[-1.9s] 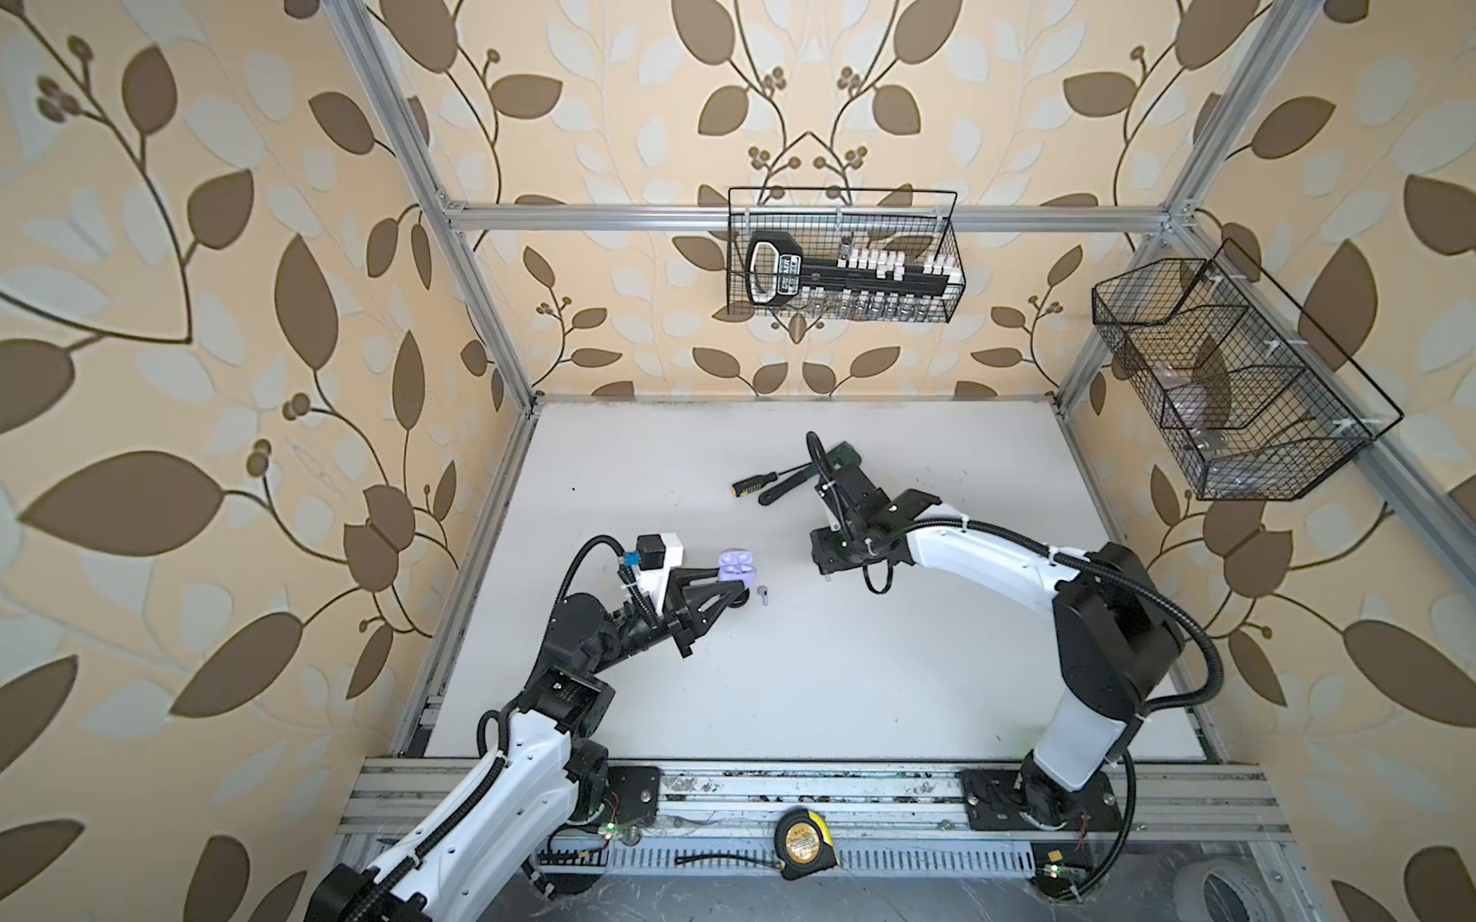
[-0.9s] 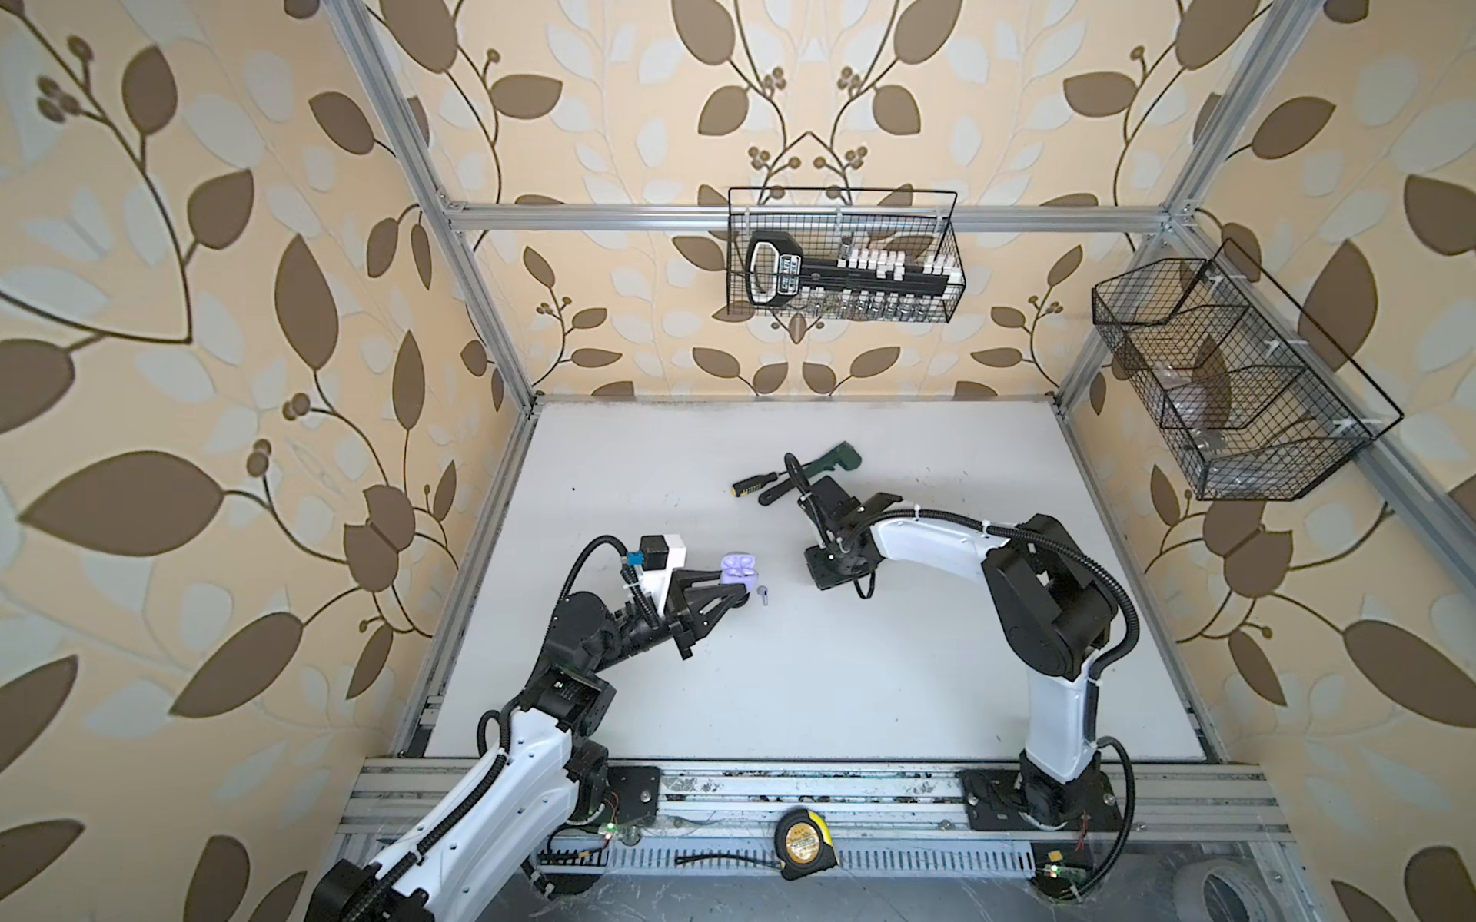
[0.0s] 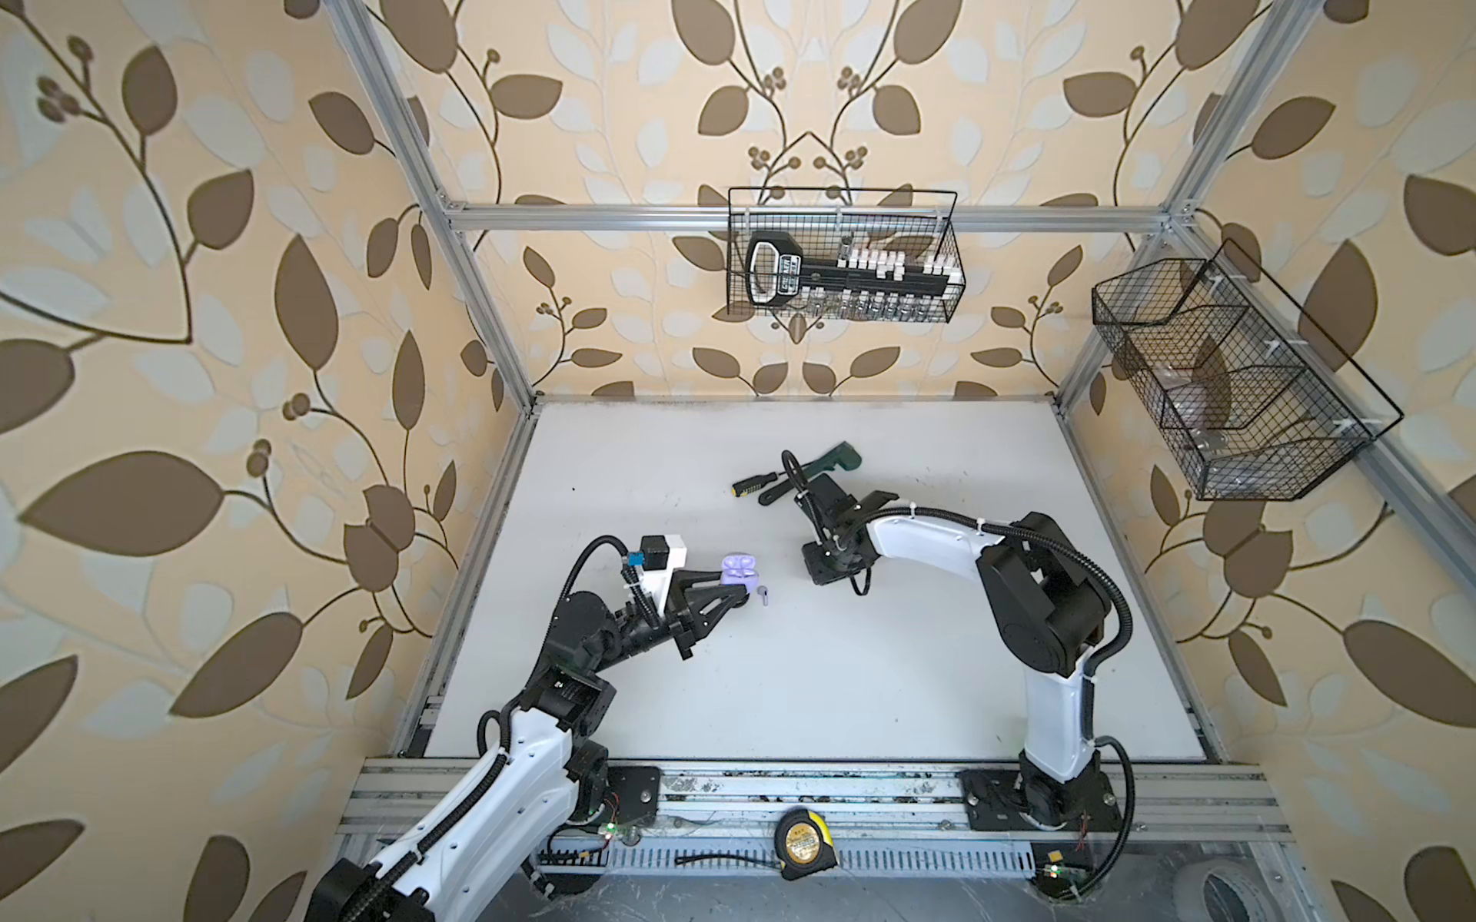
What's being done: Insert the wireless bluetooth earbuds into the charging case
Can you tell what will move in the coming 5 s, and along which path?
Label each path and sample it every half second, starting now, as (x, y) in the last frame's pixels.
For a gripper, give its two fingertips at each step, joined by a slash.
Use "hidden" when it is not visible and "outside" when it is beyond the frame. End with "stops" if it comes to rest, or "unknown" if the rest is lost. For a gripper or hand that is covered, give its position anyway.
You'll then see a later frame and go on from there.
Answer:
purple charging case: (738, 569) (738, 569) (741, 567) (743, 564) (756, 565) (780, 566) (797, 563) (810, 560) stops
robot's left gripper: (738, 577)/(743, 586) (738, 577)/(743, 587) (733, 572)/(739, 581) (735, 569)/(742, 576) (754, 574)/(761, 581) (778, 570)/(785, 578) (803, 563)/(809, 571) stops

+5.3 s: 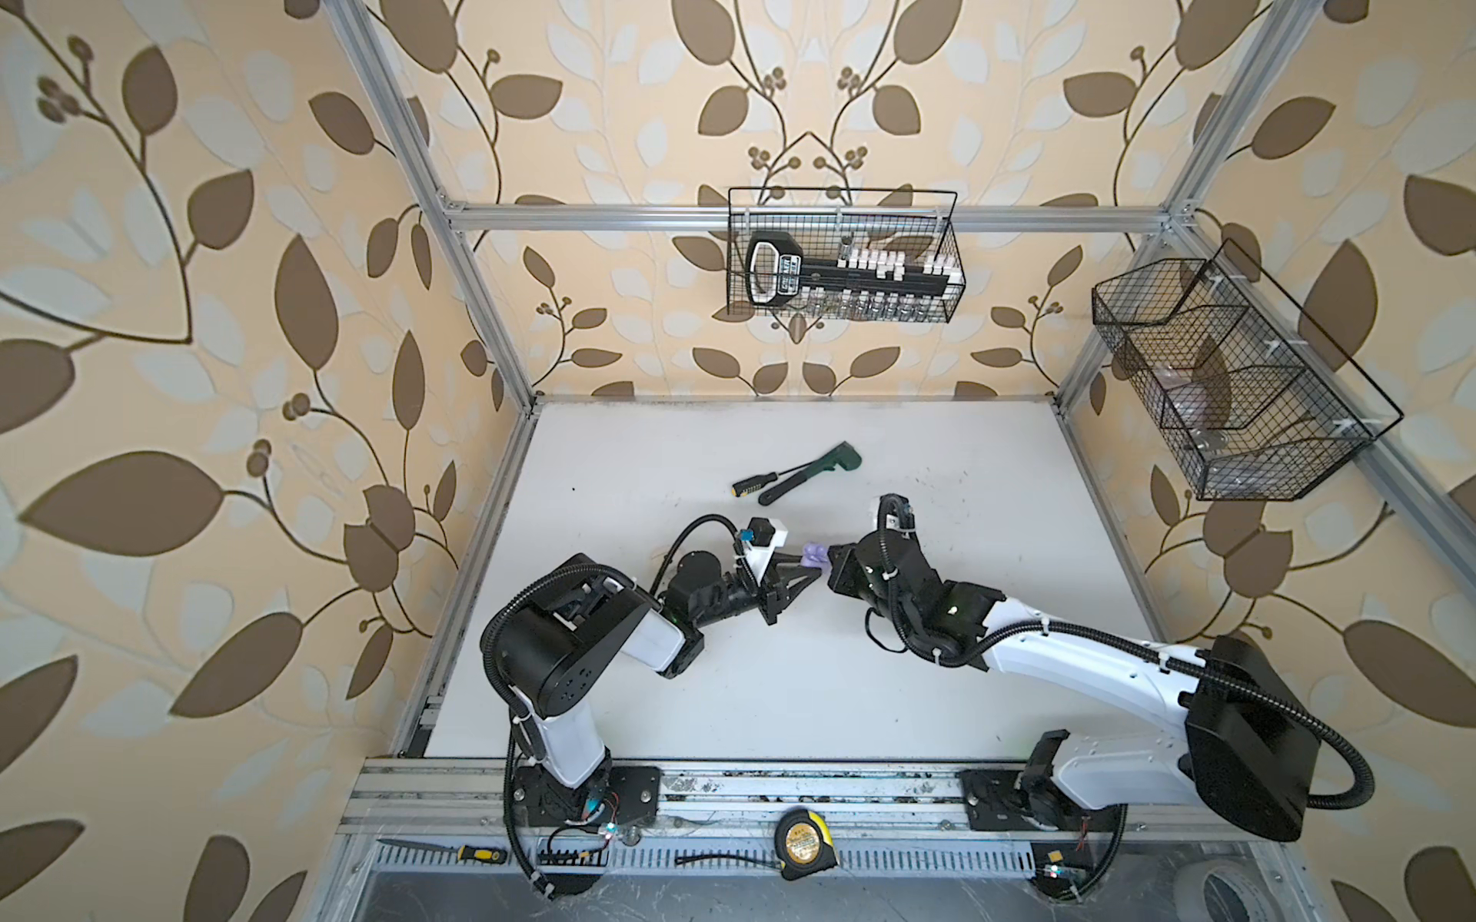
purple charging case: (814, 558) (814, 560) (814, 560) (814, 562) (790, 555) (750, 542) (690, 526) (667, 526) stops
purple earbud: hidden hidden hidden hidden hidden (738, 542) (695, 530) (671, 528) stops
robot's left gripper: (813, 562)/(819, 570) (815, 564)/(821, 572) (816, 565)/(822, 573) (817, 567)/(822, 574) (816, 565)/(821, 574) (780, 570)/(786, 580) (686, 528)/(695, 532) (667, 531)/(675, 533) stops
robot's right gripper: (832, 551)/(837, 552) (829, 550)/(834, 551) (825, 552)/(830, 553) (823, 557)/(828, 559) (811, 556)/(835, 562) (843, 548)/(874, 549) (774, 584)/(801, 579) (750, 597)/(774, 589) stops

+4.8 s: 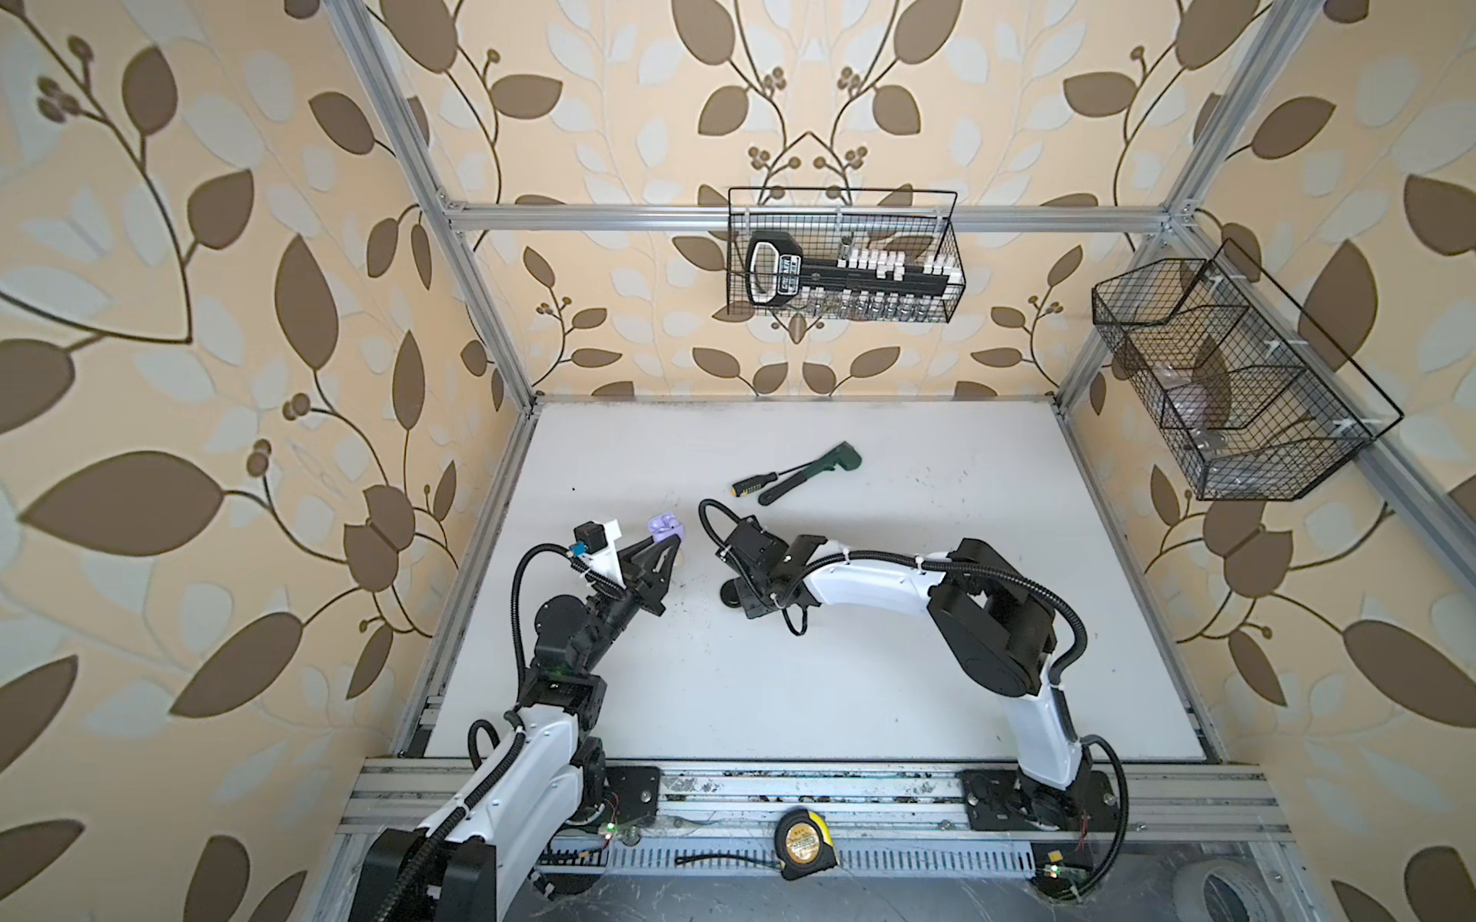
purple charging case: (664, 530) (669, 532) (695, 541) (712, 546) (722, 549) (756, 565) (781, 569) (800, 578) (807, 576) stops
purple earbud: (669, 532) (673, 535) (701, 543) (719, 548) (729, 551) (761, 567) (786, 573) (804, 582) (809, 585) hidden hidden
robot's left gripper: (666, 535)/(675, 537) (670, 536)/(678, 539) (690, 546)/(698, 550) (728, 555)/(735, 563) (722, 553)/(730, 560) (756, 570)/(763, 576) (780, 571)/(786, 579) (797, 581)/(802, 590) (805, 579)/(809, 588) stops
robot's right gripper: (757, 594)/(769, 589) (759, 592)/(766, 589) (775, 589)/(781, 588) (806, 577)/(810, 577) (801, 592)/(804, 591) (815, 585)/(819, 585) (843, 575)/(847, 575) (850, 556)/(854, 556) (831, 557)/(836, 557) stops

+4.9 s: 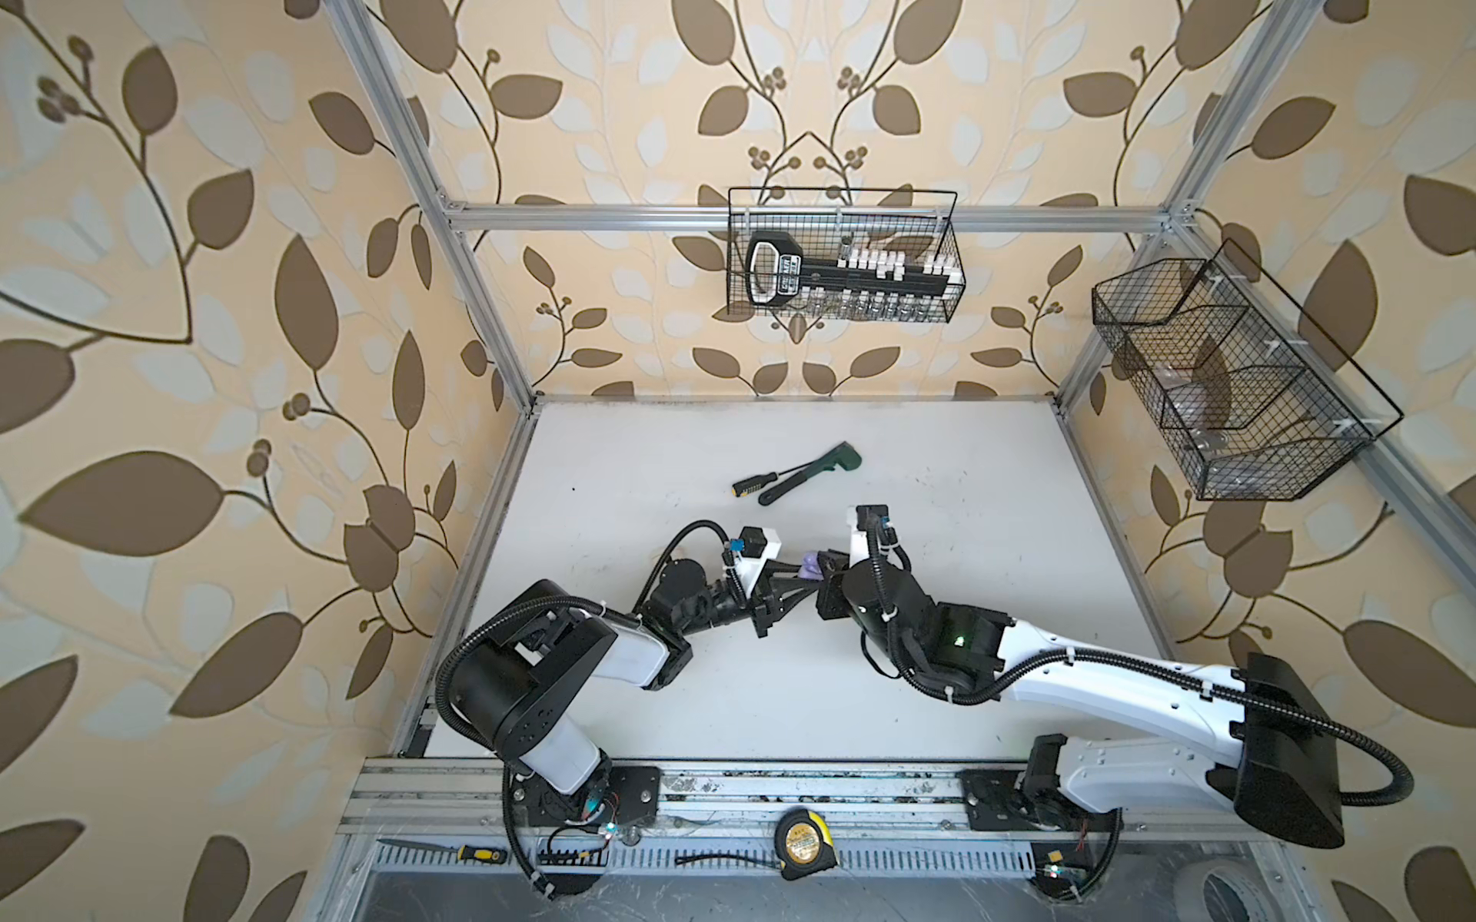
purple charging case: (812, 567) (811, 567) (809, 568) (810, 570) (812, 571) (814, 572) (812, 573) (813, 581) (819, 595) stops
purple earbud: hidden hidden hidden hidden hidden (818, 576) (816, 578) (815, 586) (821, 599) stops
purple earbud: hidden hidden hidden hidden hidden (809, 574) (807, 575) (808, 584) (812, 597) stops
robot's left gripper: (813, 573)/(818, 582) (813, 573)/(818, 582) (813, 571)/(818, 580) (813, 570)/(818, 580) (812, 572)/(817, 582) (814, 576)/(818, 586) (815, 578)/(819, 588) (816, 583)/(819, 594) (818, 596)/(821, 608) stops
robot's right gripper: (821, 556)/(825, 556) (816, 557)/(819, 556) (809, 560)/(820, 559) (806, 558)/(829, 555) (821, 555)/(836, 554) (827, 556)/(839, 555) (823, 560)/(834, 558) (819, 567)/(832, 565) (831, 562)/(845, 559) (818, 590)/(830, 586) (822, 601)/(829, 598)

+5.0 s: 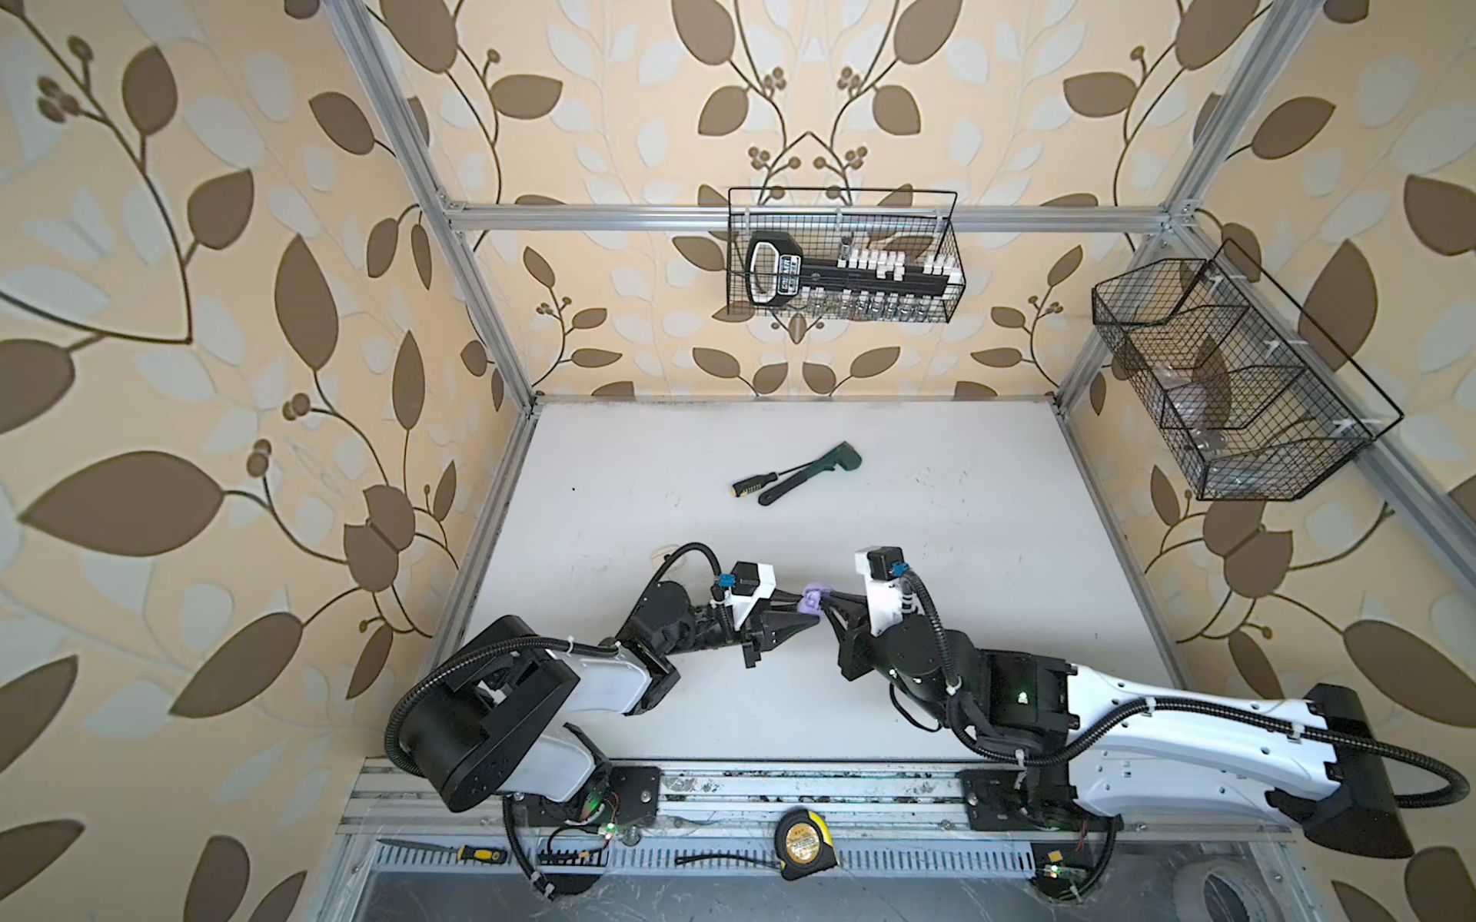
purple charging case: (812, 602) (812, 613) (812, 621) (812, 622) (812, 626) (812, 634) (812, 635) (813, 638) (819, 642) (822, 625) (828, 593)
purple earbud: (814, 606) (814, 618) (813, 626) (813, 627) (814, 631) (814, 638) (814, 639) (815, 644) (819, 645) hidden hidden
purple earbud: (805, 604) (805, 615) (805, 623) (805, 625) (805, 628) (805, 636) (805, 637) (806, 641) (809, 641) hidden hidden
robot's left gripper: (814, 604)/(817, 616) (814, 617)/(817, 631) (813, 623)/(815, 637) (811, 623)/(814, 637) (809, 630)/(810, 645) (809, 637)/(810, 652) (810, 638)/(811, 652) (810, 641)/(811, 656) (817, 642)/(817, 657) (818, 642)/(818, 656) (816, 581)/(823, 583)
robot's right gripper: (822, 601)/(829, 598) (823, 600)/(829, 598) (819, 619)/(821, 618) (837, 611)/(843, 608) (839, 578)/(851, 577) (803, 592)/(812, 587) (816, 599)/(824, 594) (812, 607)/(820, 603) (815, 623)/(823, 616) (827, 622)/(837, 612) (923, 495)/(980, 505)

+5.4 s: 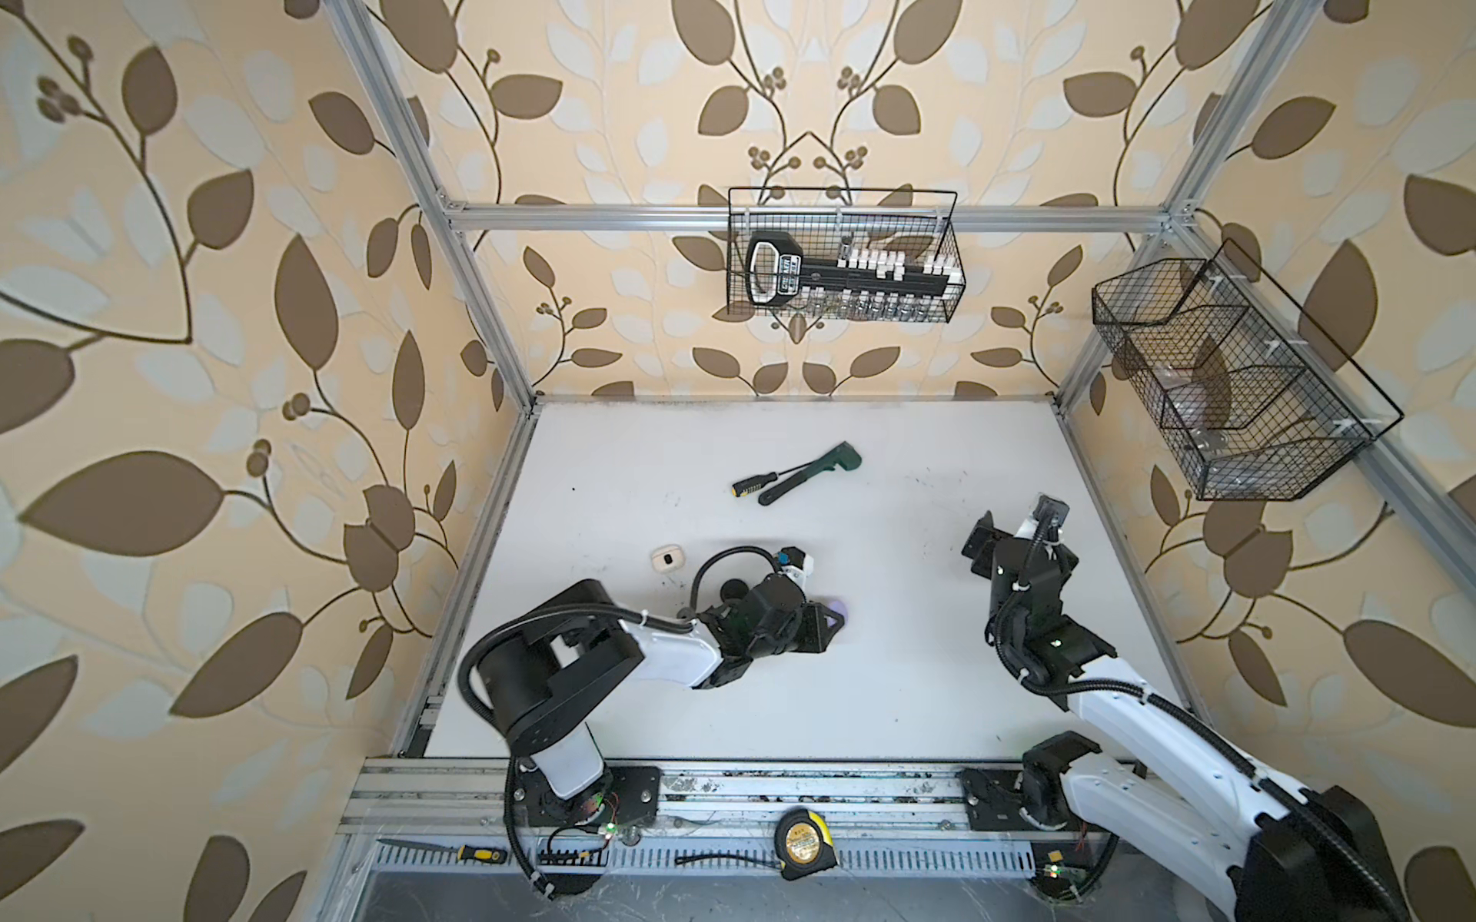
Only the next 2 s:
robot's left gripper: (830, 619)/(839, 619) (856, 622)/(865, 621) (772, 601)/(825, 600) (552, 561)/(615, 537) (560, 555)/(616, 540)
robot's right gripper: (987, 514)/(1046, 536) (1006, 539)/(1070, 564) (976, 533)/(1040, 543) stops

